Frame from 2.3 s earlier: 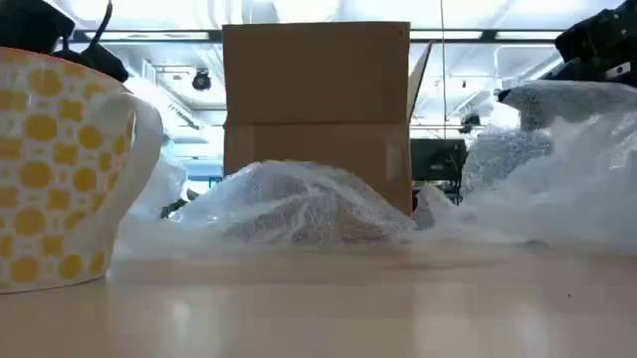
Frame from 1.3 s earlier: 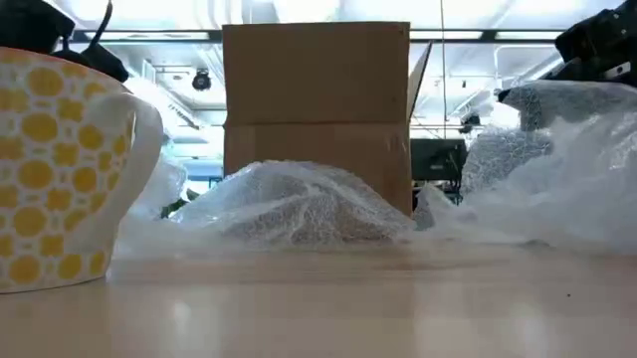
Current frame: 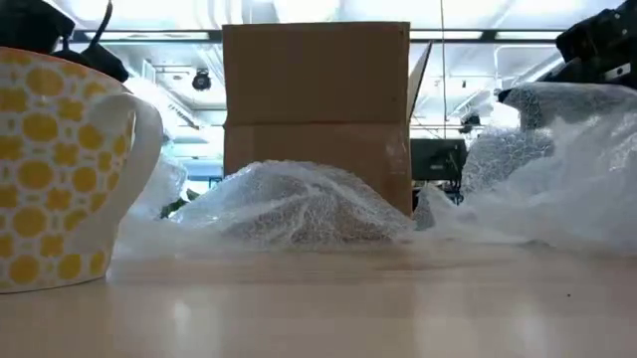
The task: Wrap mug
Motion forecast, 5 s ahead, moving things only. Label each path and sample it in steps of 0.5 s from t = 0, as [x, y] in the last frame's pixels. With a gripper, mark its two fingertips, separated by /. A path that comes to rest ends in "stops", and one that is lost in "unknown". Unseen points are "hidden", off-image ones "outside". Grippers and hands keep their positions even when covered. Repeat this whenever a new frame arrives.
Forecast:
clear bubble wrap sheet: [438, 194] [438, 194] [438, 194] [438, 194] [438, 194] [438, 194] [425, 171] [418, 151] [410, 141] [378, 139] [383, 139]
left gripper: [108, 134]/[102, 137] [155, 95]/[151, 92] [190, 77]/[186, 71] [198, 82]/[194, 76] [202, 84]/[198, 78] [202, 84]/[198, 78] [201, 74]/[197, 67] [198, 64]/[199, 67] [197, 51]/[204, 69] [198, 26]/[207, 50] [193, 37]/[201, 54]
right gripper: [500, 98]/[499, 93] [497, 64]/[497, 58] [493, 0]/[497, 0] [509, 0]/[516, 0] [506, 72]/[504, 68] [540, 135]/[513, 133] outside outside outside outside outside

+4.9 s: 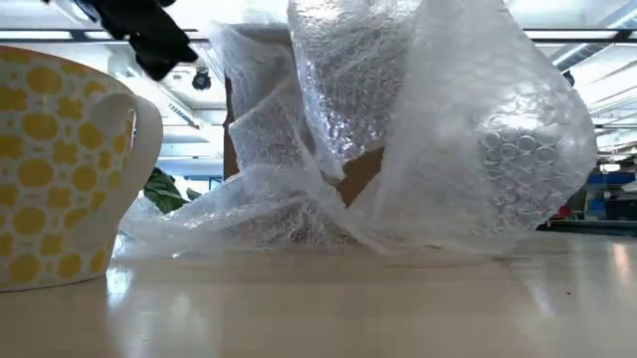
clear bubble wrap sheet: [383, 139] [383, 139] [378, 139] [386, 137] [367, 132] [360, 126] [350, 123] [323, 128] [328, 131] [349, 142] [367, 149]
left gripper: [189, 41]/[197, 57] [208, 23]/[215, 46] [239, 54]/[237, 69] [251, 41]/[248, 49] [233, 7]/[230, 8] outside outside [135, 3]/[131, 1] [86, 7]/[81, 5] [166, 7]/[161, 8] [180, 34]/[175, 35]
right gripper: outside outside outside outside outside outside outside outside [488, 83]/[482, 75] [512, 127]/[505, 122] [525, 108]/[514, 102]

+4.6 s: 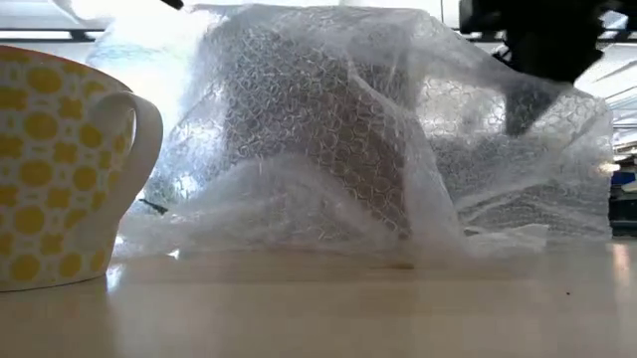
clear bubble wrap sheet: [353, 144] [371, 151] [388, 157] [375, 165] [330, 176] [336, 183] [345, 190] [369, 198] [384, 201] [373, 192] [358, 186]
left gripper: [182, 7]/[177, 8] [180, 41]/[174, 42] [178, 76]/[171, 76] [157, 117]/[150, 118] [118, 160]/[110, 162] [113, 162]/[106, 164] [109, 165]/[101, 167] stops
right gripper: [517, 136]/[510, 131] [527, 101]/[515, 94] [536, 65]/[520, 57] [500, 69]/[485, 61] [423, 115]/[418, 111] [462, 101]/[455, 97] [505, 106]/[497, 103] [564, 191]/[554, 188] [581, 221]/[569, 219] [518, 172]/[510, 170] [477, 189]/[472, 184]

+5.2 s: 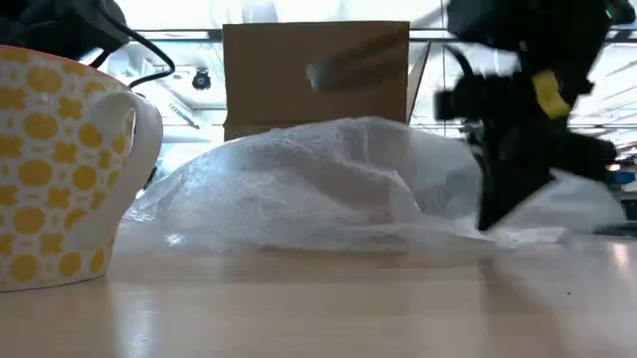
clear bubble wrap sheet: [363, 192] [386, 197] [386, 199] [390, 204] [390, 204] [390, 204] [390, 204] [390, 204] [386, 209] [383, 209] [383, 214]
gray faceted mug: hidden hidden hidden hidden hidden hidden hidden hidden [533, 146] [619, 189] [571, 184]
left gripper: [108, 167]/[99, 169] [108, 167]/[99, 169] [108, 167]/[99, 169] [113, 163]/[105, 165] [174, 117]/[167, 119] [185, 116]/[178, 118] [195, 114]/[189, 117] [198, 113]/[192, 116] [203, 114]/[197, 117] [206, 112]/[200, 115] [225, 127]/[218, 130]
right gripper: [485, 232]/[480, 227] [598, 216]/[584, 214] [530, 221]/[523, 216] [557, 179]/[549, 175] [566, 80]/[560, 76] outside outside outside [565, 175]/[549, 165] [635, 209]/[635, 199] [591, 207]/[585, 197]

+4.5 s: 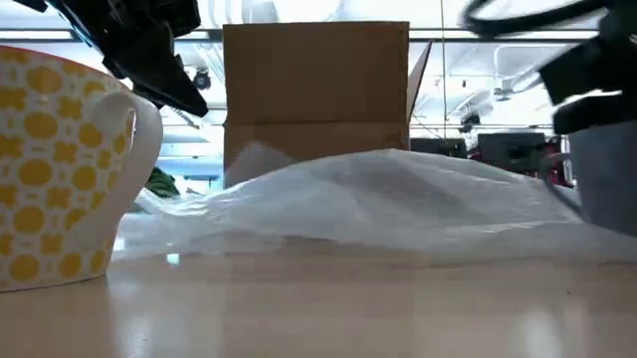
clear bubble wrap sheet: [383, 209] [383, 214] [383, 220] [387, 215] [388, 212] [388, 209] [388, 209] [388, 209] [389, 208] [393, 206] [400, 202]
gray faceted mug: [619, 189] [571, 184] [522, 178] [491, 112] [472, 136] [455, 186] [455, 186] [455, 186] [455, 186] [455, 186] [447, 187]
left gripper: [206, 112]/[200, 115] [225, 127]/[218, 130] [243, 142]/[236, 145] [260, 154]/[253, 157] [265, 149]/[258, 153] [267, 141]/[260, 145] [266, 140]/[259, 144] [267, 137]/[260, 141] [271, 133]/[264, 137] [273, 131]/[266, 135] [277, 127]/[270, 131]
right gripper: [635, 209]/[635, 199] [591, 207]/[585, 197] [546, 204]/[533, 194] [507, 131]/[497, 121] [486, 119]/[469, 116] [468, 126]/[443, 133] [614, 87]/[607, 82] outside outside outside outside

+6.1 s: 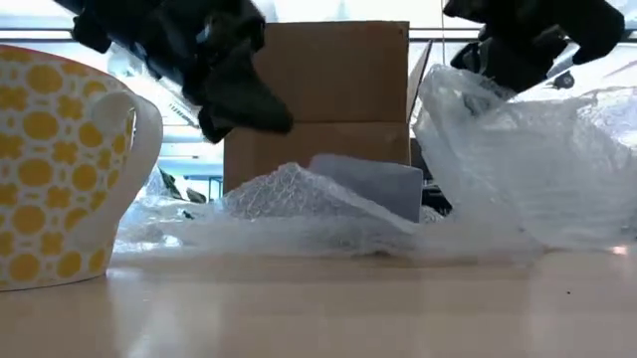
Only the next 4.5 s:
clear bubble wrap sheet: [418, 194] [417, 197] [415, 204] [421, 194] [409, 192] [398, 190] stops
gray faceted mug: [363, 203] [365, 197] [378, 173] [403, 178] stops
left gripper: [291, 127]/[283, 131] [324, 170]/[312, 178] [388, 150]/[374, 160] [417, 133]/[405, 141] [410, 127]/[399, 133] [402, 121]/[393, 126] [402, 113]/[395, 116] [407, 104]/[401, 103] [412, 95]/[408, 91] [416, 92]/[412, 86]
right gripper: [476, 115]/[468, 105] [482, 144]/[472, 133] [511, 167]/[501, 158] [499, 119]/[489, 111] [483, 116]/[473, 108] [466, 113]/[457, 105] [459, 111]/[450, 104] stops

